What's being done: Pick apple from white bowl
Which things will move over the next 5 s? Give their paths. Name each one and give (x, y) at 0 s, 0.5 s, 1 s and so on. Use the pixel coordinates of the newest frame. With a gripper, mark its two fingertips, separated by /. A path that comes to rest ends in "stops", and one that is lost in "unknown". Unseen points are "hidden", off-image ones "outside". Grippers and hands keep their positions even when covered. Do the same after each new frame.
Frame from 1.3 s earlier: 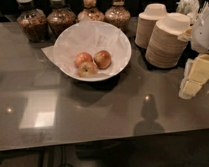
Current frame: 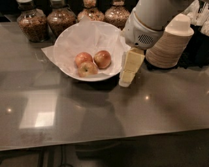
robot gripper: (123, 85)/(121, 34) (124, 82)/(123, 31) (122, 77)/(118, 27) (117, 70)/(112, 24) (115, 67)/(109, 25) (112, 64)/(107, 34) (109, 64)/(104, 38) (108, 66)/(103, 38) (106, 67)/(101, 41) (105, 68)/(100, 45) (104, 69)/(98, 49)

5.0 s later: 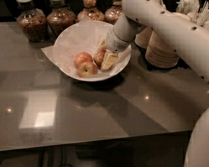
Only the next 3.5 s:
red apple: (102, 59) (102, 59) (102, 59) (102, 58) (103, 54) (104, 54) (97, 49) (90, 43)
robot gripper: (104, 69)/(98, 49) (104, 69)/(99, 50) (104, 69)/(99, 50) (104, 68)/(99, 49) (104, 65)/(100, 45) (106, 65)/(101, 43) (99, 61)/(95, 36) (91, 57)/(88, 29)

